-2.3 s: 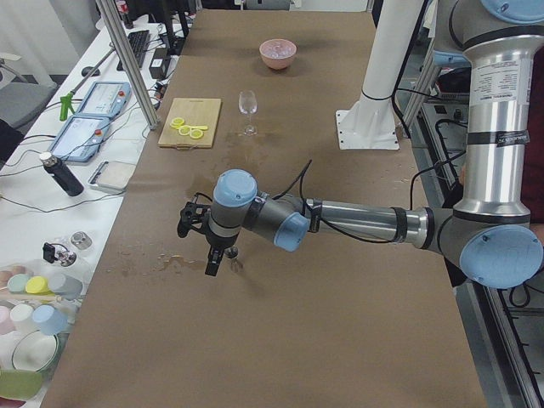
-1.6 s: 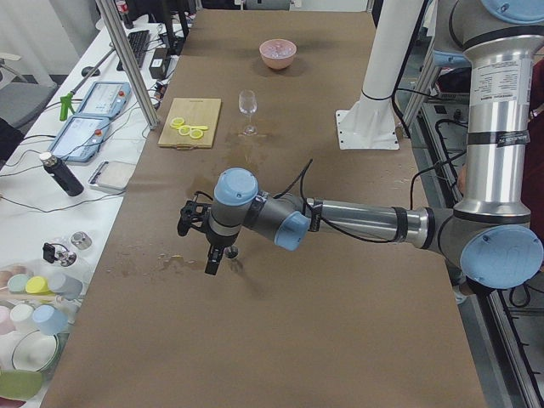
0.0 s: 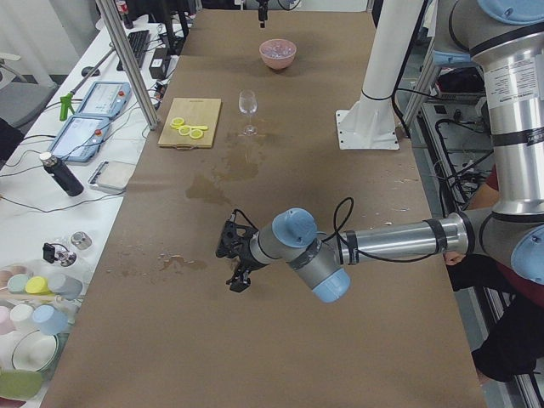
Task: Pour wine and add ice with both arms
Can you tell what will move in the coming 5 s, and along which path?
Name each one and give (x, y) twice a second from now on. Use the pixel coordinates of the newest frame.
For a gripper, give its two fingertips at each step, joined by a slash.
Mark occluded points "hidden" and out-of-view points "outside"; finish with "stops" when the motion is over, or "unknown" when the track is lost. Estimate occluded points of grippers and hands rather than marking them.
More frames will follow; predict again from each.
robot's left gripper: (230, 282)/(239, 252) (238, 282)/(248, 253) (246, 287)/(258, 259) (240, 283)/(252, 255) (240, 286)/(250, 258) (237, 277)/(247, 250) (241, 279)/(249, 253) (242, 277)/(250, 251) (234, 272)/(242, 247) (229, 272)/(236, 247) (225, 274)/(232, 249)
robot's right gripper: (266, 36)/(269, 28) (271, 42)/(273, 34) (274, 48)/(276, 40) (275, 52)/(277, 44) (273, 56)/(275, 48) stops

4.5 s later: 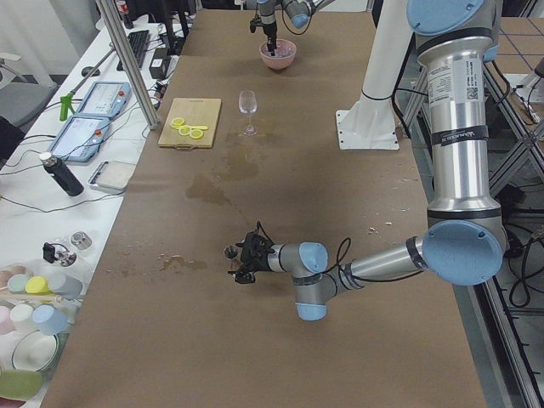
steel jigger: (233, 258) (233, 258) (233, 258) (233, 258) (233, 258) (233, 258) (233, 258) (233, 259) (232, 259) (228, 255) (223, 238)
robot's left gripper: (229, 272)/(236, 247) (225, 274)/(232, 249) (227, 272)/(234, 247) (231, 274)/(237, 251) (229, 271)/(235, 252) (227, 267)/(232, 251) (228, 269)/(232, 254) (227, 268)/(231, 256) (227, 265)/(230, 257) (228, 262)/(229, 257) (226, 251)/(228, 245)

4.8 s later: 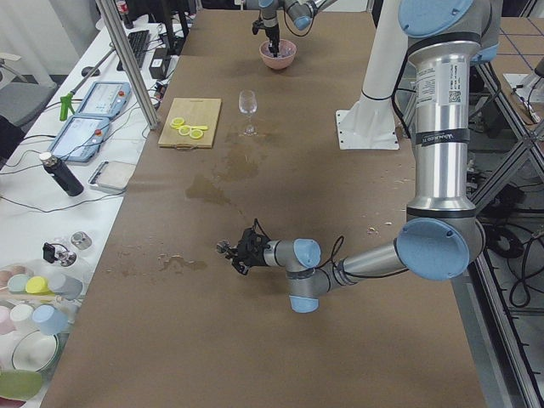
steel jigger: (226, 252) (219, 216) (211, 179) (206, 146) (214, 130) (220, 116) (224, 105) (231, 101) (239, 100) stops
clear ice cube: (275, 55) (274, 53) (273, 51) (271, 48) (268, 43) (264, 38) (259, 33) (257, 30) stops
robot's left gripper: (227, 259)/(229, 253) (223, 232)/(225, 227) (211, 193)/(214, 188) (206, 152)/(208, 147) (213, 136)/(215, 132) (219, 118)/(223, 115) (219, 107)/(223, 106) (227, 103)/(230, 104) (235, 102)/(238, 104) stops
robot's right gripper: (276, 58)/(278, 53) (276, 58)/(277, 55) (275, 57)/(277, 54) (273, 52)/(274, 49) (269, 46)/(270, 44) (263, 40)/(264, 38) (258, 35)/(260, 33) (257, 34)/(259, 32) (257, 31)/(259, 29) stops

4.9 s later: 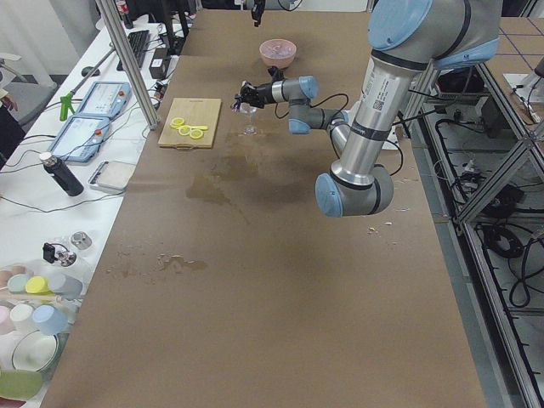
steel jigger: (240, 98) (238, 98) (236, 99) (235, 98) (234, 97) (234, 100) (234, 108) (227, 136) (218, 170) (215, 210) (213, 231)
clear ice cube: (256, 26) (255, 26) (254, 26) (252, 25) (248, 25) (245, 27) (243, 33) (244, 51) (246, 71) (251, 85) (251, 89)
robot's left gripper: (235, 98)/(238, 101) (233, 99)/(236, 102) (231, 97)/(234, 101) (230, 95)/(232, 99) (230, 94)/(232, 98) (230, 91)/(233, 95) (229, 109)/(232, 111) (218, 134)/(221, 134) (214, 170)/(216, 167) (213, 217)/(215, 212) (214, 241)/(216, 236)
robot's right gripper: (257, 28)/(258, 26) (256, 29)/(258, 27) (256, 29)/(257, 26) (251, 27)/(252, 25) (246, 28)/(248, 26) (242, 32)/(243, 30) (241, 37)/(242, 35) (243, 50)/(243, 48) (242, 74)/(242, 71) (249, 91)/(249, 88) (248, 94)/(248, 91)

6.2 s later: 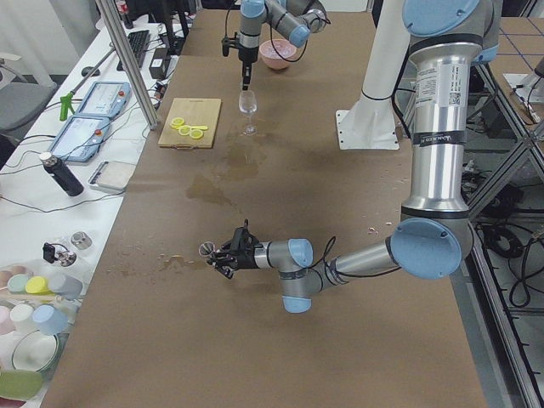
steel jigger: (210, 254) (211, 256) (213, 258) (213, 258) (214, 258) (217, 259) (218, 260) stops
clear ice cube: (245, 90) (247, 102) (248, 110) stops
robot's left gripper: (208, 262)/(210, 257) (210, 265)/(212, 259) (212, 265)/(214, 260) (213, 265)/(214, 260) (214, 266)/(216, 261) (213, 266)/(216, 257) (214, 270)/(220, 253) (235, 284)/(243, 260) (245, 285)/(252, 259) (227, 272)/(232, 243) (205, 258)/(212, 229)
robot's right gripper: (241, 94)/(241, 91) (239, 95)/(240, 87) (228, 78)/(229, 67) (233, 41)/(232, 32) (244, 14)/(242, 5) outside outside outside stops

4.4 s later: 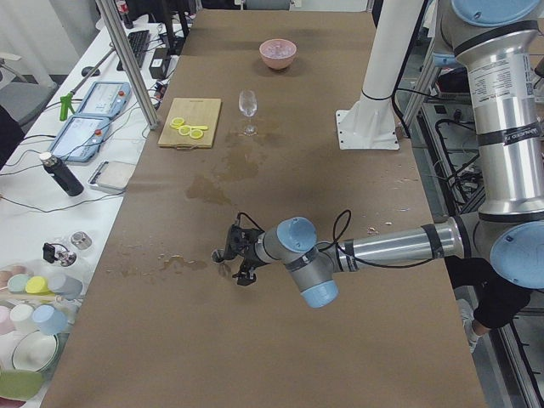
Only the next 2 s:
robot's left gripper: (232, 275)/(237, 246) (209, 261)/(216, 232) (195, 250)/(203, 221) (203, 260)/(211, 230) (218, 280)/(225, 250)

